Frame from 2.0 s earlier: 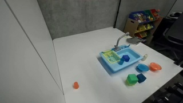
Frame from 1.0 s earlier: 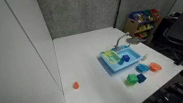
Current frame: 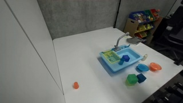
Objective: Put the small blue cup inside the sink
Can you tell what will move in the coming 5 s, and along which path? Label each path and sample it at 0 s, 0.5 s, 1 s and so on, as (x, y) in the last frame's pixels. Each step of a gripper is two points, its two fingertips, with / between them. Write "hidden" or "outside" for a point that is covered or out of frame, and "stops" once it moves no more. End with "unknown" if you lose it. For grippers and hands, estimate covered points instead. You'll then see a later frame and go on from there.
gripper: (174, 35)/(166, 36) (161, 38)/(151, 39) (154, 43)/(144, 44) (154, 43)/(144, 44) (150, 41)/(140, 41) (140, 43)/(131, 42) (133, 49)/(124, 50) (130, 54)/(121, 55) (129, 56)/(119, 56) (125, 56)/(116, 56) (124, 59)/(114, 58)

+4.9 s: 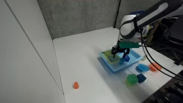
small blue cup: (122, 62) (122, 62) (122, 62) (121, 62) (120, 62) (120, 62) (120, 61) (125, 58) (131, 56) (134, 56) (136, 56)
gripper: (123, 58)/(114, 58) (124, 59)/(114, 59) (124, 58)/(115, 58) (123, 59)/(114, 59) (123, 63)/(113, 62) (123, 64)/(116, 63) (121, 63)/(120, 63) (127, 60)/(126, 60) (132, 58)/(131, 58) (135, 58)/(135, 58) (138, 58)/(137, 58)

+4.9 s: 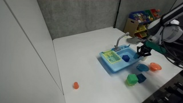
small blue cup: (136, 56) (137, 54) (137, 53) (137, 53) (139, 49) (137, 46) (132, 47) (129, 49) (126, 52) (125, 52) (125, 53)
gripper: (137, 58)/(137, 58) (138, 57)/(138, 57) (138, 55)/(137, 55) (138, 55)/(137, 55) (142, 51)/(141, 51) (139, 48)/(138, 48) (134, 49)/(134, 48) (130, 51)/(129, 51) (128, 54)/(127, 53) (127, 54)/(126, 54) (126, 55)/(126, 55)

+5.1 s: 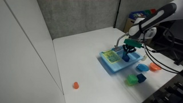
gripper: (126, 55)/(126, 55) (127, 56)/(126, 55) (127, 56)/(125, 55) (131, 57)/(124, 54) (137, 55)/(129, 50) (144, 53)/(135, 47) (154, 50)/(143, 45) (166, 42)/(153, 39) (177, 34)/(163, 35) outside/(173, 32) outside/(177, 31)

